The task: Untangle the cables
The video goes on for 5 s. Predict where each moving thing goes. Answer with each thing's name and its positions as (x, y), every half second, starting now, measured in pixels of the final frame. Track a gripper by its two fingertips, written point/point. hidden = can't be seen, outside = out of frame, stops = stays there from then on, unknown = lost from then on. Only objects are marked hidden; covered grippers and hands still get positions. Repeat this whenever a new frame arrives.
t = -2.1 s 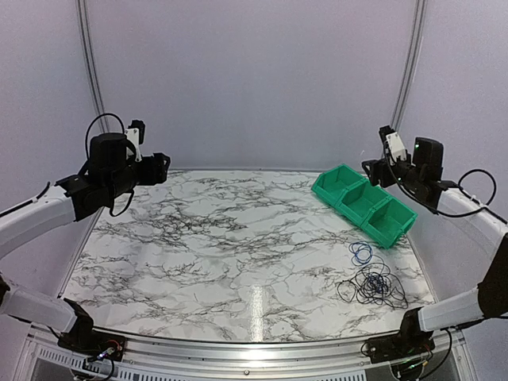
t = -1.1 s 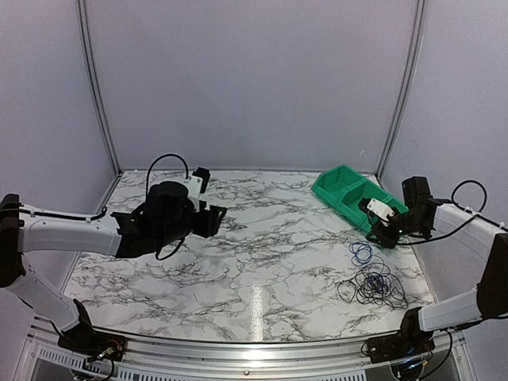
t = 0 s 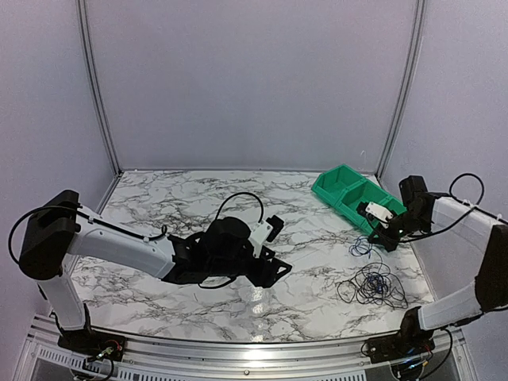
light blue cable: (361, 248) (357, 256) (354, 264) (351, 271) (352, 275) (352, 275) (351, 275) (349, 266) (348, 243) (349, 236) (342, 252)
robot's left gripper: (274, 256)/(290, 269) (321, 242)/(334, 251) (337, 258)/(345, 263) (350, 260)/(350, 260) (348, 261)/(348, 261) (347, 262)/(348, 262) (347, 262)/(348, 262) (342, 253)/(344, 254) (344, 254)/(345, 254) (295, 268)/(302, 270) (302, 224)/(318, 234)
robot's right gripper: (369, 240)/(369, 240) (359, 250)/(359, 250) (357, 256)/(357, 256) (356, 257)/(356, 253) (355, 256)/(356, 251) (354, 254)/(354, 252) (352, 255)/(352, 251) (351, 250)/(351, 250) (354, 218)/(354, 218) (358, 205)/(358, 205) (350, 221)/(350, 221)

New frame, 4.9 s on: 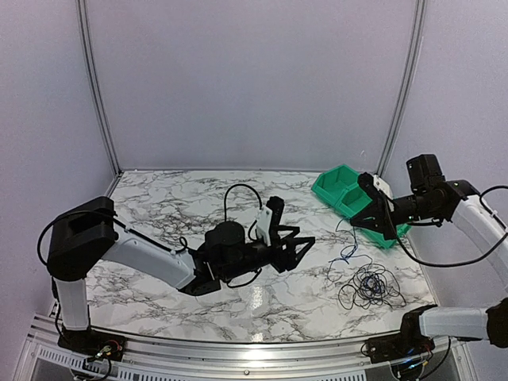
light blue cable: (343, 252) (338, 250) (340, 246) (339, 246) (339, 250) (341, 248) (339, 248) (337, 248) (336, 251) (338, 239) (347, 196)
robot's left gripper: (297, 230)/(313, 240) (328, 225)/(337, 230) (336, 223)/(345, 227) (325, 239)/(334, 243) (336, 217)/(343, 220) (340, 213)/(345, 215) (337, 218)/(344, 221) (332, 217)/(337, 218) (338, 219)/(344, 220) (338, 220)/(343, 221) (317, 241)/(320, 241)
robot's right gripper: (351, 222)/(351, 222) (344, 221)/(344, 221) (346, 219)/(346, 219) (347, 218)/(347, 218) (346, 223)/(346, 223) (347, 220)/(347, 220) (345, 219)/(345, 219) (344, 219)/(344, 219) (343, 224)/(343, 224) (343, 218)/(343, 218) (367, 155)/(367, 155)

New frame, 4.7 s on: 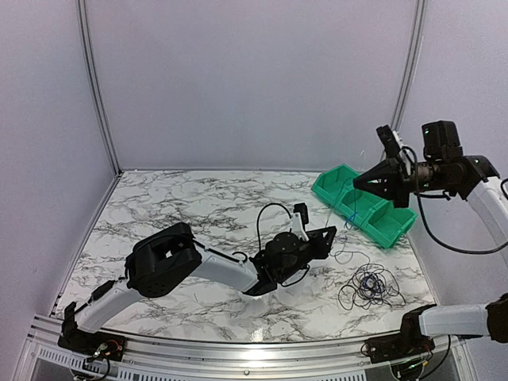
light blue cable: (344, 214) (351, 178) (352, 162) (332, 184) (300, 218) (285, 233) (271, 227) (277, 197) (306, 161) (322, 149) (332, 145)
robot's left gripper: (329, 229)/(333, 229) (313, 244)/(316, 244) (302, 247)/(306, 246) (280, 230)/(293, 235) (273, 234)/(289, 248) (268, 224)/(279, 229) (260, 217)/(272, 217) (219, 234)/(231, 231) (220, 232)/(250, 232) (222, 190)/(253, 202) (207, 195)/(240, 212)
robot's right gripper: (354, 183)/(354, 183) (366, 147)/(366, 147) (383, 92)/(383, 92) (339, 158)/(339, 158) (300, 191)/(300, 191) (287, 202)/(287, 202) (282, 210)/(282, 210) (305, 148)/(305, 148) (316, 135)/(316, 135) (336, 117)/(336, 117) (347, 113)/(347, 113)

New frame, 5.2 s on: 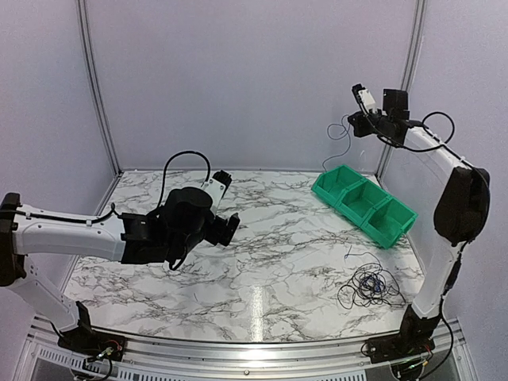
light blue cable: (337, 144) (337, 157) (336, 169) (336, 182) (335, 183) (334, 184) (334, 184) (334, 184) (334, 184) hidden hidden
dark blue cable: (368, 269) (368, 269) (368, 269) (368, 269) (368, 269) (368, 269) (368, 269) (365, 267) (339, 248) (319, 255) (313, 255)
black cable bundle: (370, 287) (370, 287) (370, 287) (370, 287) (370, 287) (370, 287) (370, 287) (369, 286) (360, 280) stops
robot's left gripper: (202, 197)/(236, 216) (202, 196)/(235, 215) (201, 194)/(235, 213) (201, 194)/(235, 213) (203, 195)/(236, 216) (225, 210)/(253, 229) (245, 242)/(268, 254) (249, 247)/(272, 257) (261, 227)/(285, 239) (252, 229)/(274, 236) (258, 241)/(274, 244)
robot's right gripper: (350, 120)/(350, 120) (358, 132)/(358, 132) (352, 160)/(352, 160) (348, 174)/(351, 174) (353, 159)/(361, 158) (365, 188)/(371, 185) (366, 241)/(373, 234) (370, 256)/(370, 256) (329, 222)/(329, 222) (293, 239)/(293, 239) (289, 235)/(289, 235)

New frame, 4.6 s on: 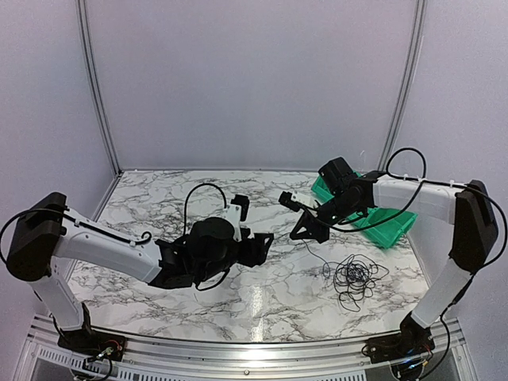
dark blue cable: (316, 255) (312, 255) (296, 249) (253, 228) (172, 174) (91, 179) (161, 213) (240, 239) (243, 244) (245, 244) (266, 212)
black cable bundle: (356, 279) (356, 279) (356, 279) (344, 279) (335, 277) stops
robot's left gripper: (250, 233)/(273, 237) (263, 240)/(270, 242) (237, 228)/(238, 228) (174, 190)/(174, 190) (96, 139)/(96, 139) (61, 103)/(61, 103) (151, 141)/(151, 141) (215, 201)/(215, 201) (224, 197)/(225, 197) (224, 200)/(225, 200) (212, 192)/(228, 198)
robot's right gripper: (291, 237)/(291, 237) (289, 235)/(289, 235) (295, 258)/(296, 252) (299, 264)/(299, 264) (299, 260)/(299, 260) (305, 255)/(305, 255) (305, 251)/(306, 247) (293, 221)/(295, 211) (257, 229)/(260, 218) (250, 225)/(253, 218) (266, 192)/(266, 192)

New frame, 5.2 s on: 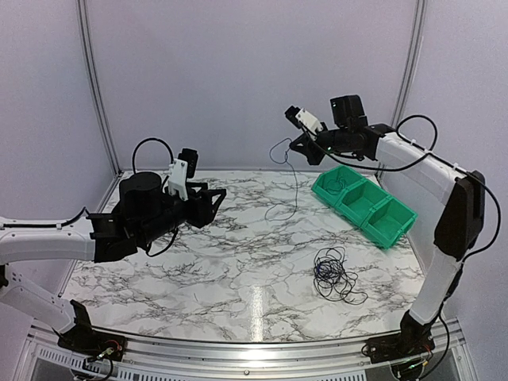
dark blue cable: (284, 181) (324, 141) (344, 158) (337, 174) (336, 182) stops
robot's left gripper: (206, 187)/(225, 193) (205, 185)/(224, 192) (204, 185)/(223, 192) (204, 186)/(224, 193) (204, 187)/(224, 194) (204, 187)/(224, 195) (205, 188)/(225, 196) (214, 203)/(234, 212) (224, 210)/(242, 221) stops
robot's right gripper: (292, 147)/(292, 147) (337, 110)/(337, 110) (355, 136)/(355, 136) (353, 159)/(353, 159) (349, 173)/(349, 173) (353, 177)/(359, 172) (350, 180)/(355, 175) (328, 240)/(330, 231) (337, 247)/(339, 240) (343, 246)/(347, 240) (337, 252)/(341, 248)

